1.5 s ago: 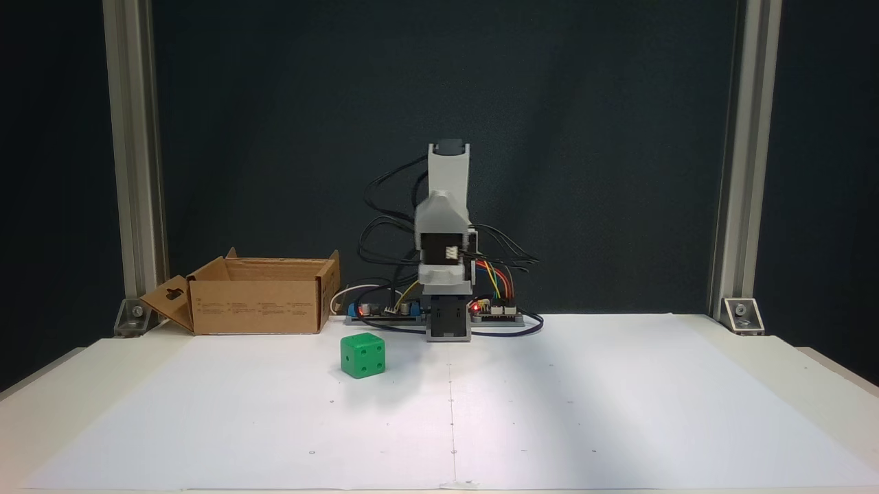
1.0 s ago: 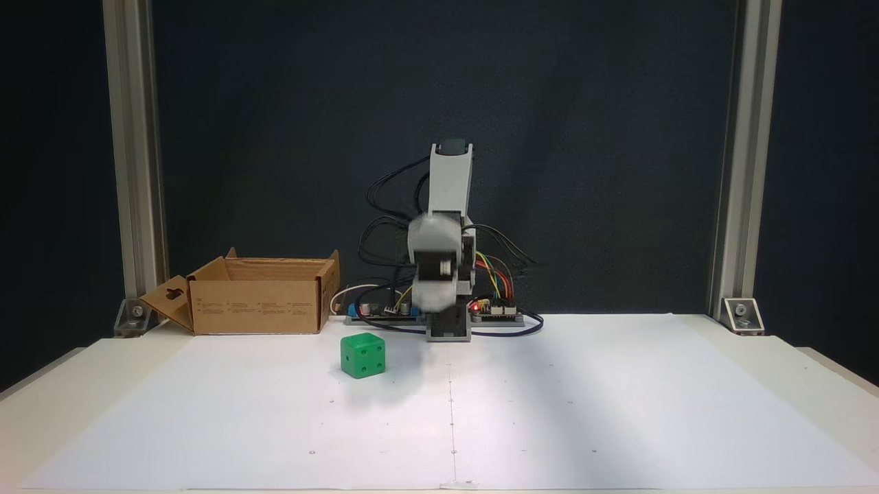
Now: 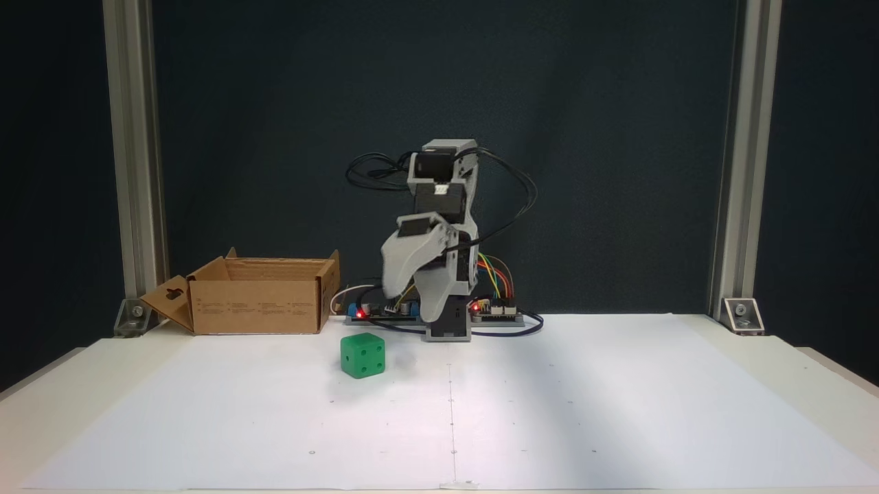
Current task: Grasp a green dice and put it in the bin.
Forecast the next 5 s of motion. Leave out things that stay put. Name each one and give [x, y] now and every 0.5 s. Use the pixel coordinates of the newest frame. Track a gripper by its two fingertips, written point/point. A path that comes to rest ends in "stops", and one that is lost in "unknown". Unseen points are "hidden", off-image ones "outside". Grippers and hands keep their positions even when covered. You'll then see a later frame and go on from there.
gripper: [422, 284]/[418, 308] [404, 270]/[410, 275] [374, 252]/[388, 260] [359, 283]/[378, 281] [340, 296]/[364, 291] [349, 314]/[372, 305] [351, 322]/[375, 313] [354, 331]/[377, 321] [355, 346]/[378, 336] [354, 362]/[378, 351] [344, 375]/[371, 362]

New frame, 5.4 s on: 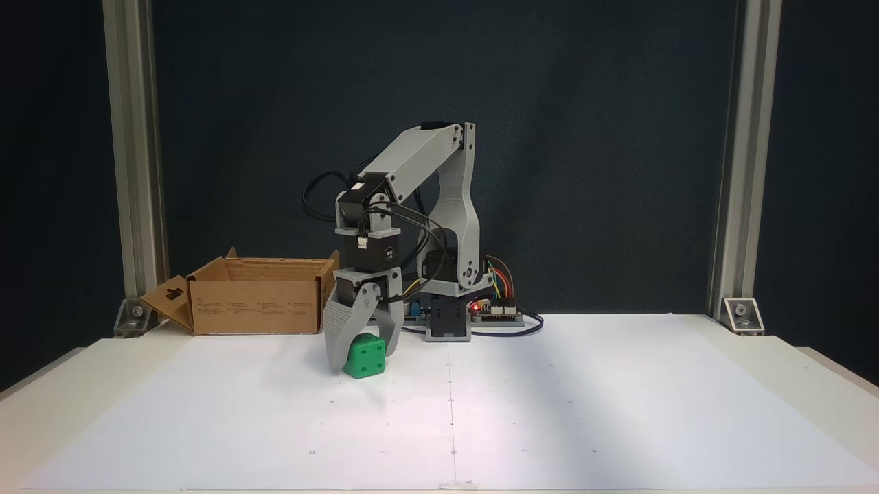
green dice: [363, 355] [367, 354] [353, 324] [341, 261] [306, 240] [274, 259] [245, 284] hidden hidden hidden hidden
gripper: [344, 376]/[367, 367] [349, 378]/[364, 373] [329, 360]/[346, 359] [301, 242]/[318, 255] [256, 238]/[279, 250] [232, 212]/[244, 226] [238, 242]/[256, 260] [209, 215]/[232, 240] [230, 147]/[265, 202] [435, 100]/[440, 168] [435, 101]/[440, 169]

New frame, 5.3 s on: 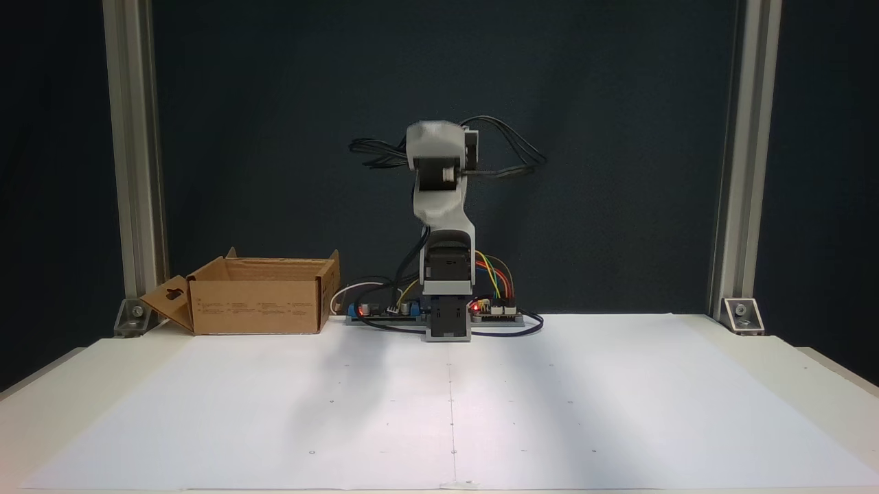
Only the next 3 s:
gripper: [436, 85]/[441, 154] [435, 53]/[439, 119] [432, 48]/[436, 111] [431, 130]/[437, 194] [431, 159]/[440, 219] [432, 161]/[441, 215] [431, 152]/[440, 203]

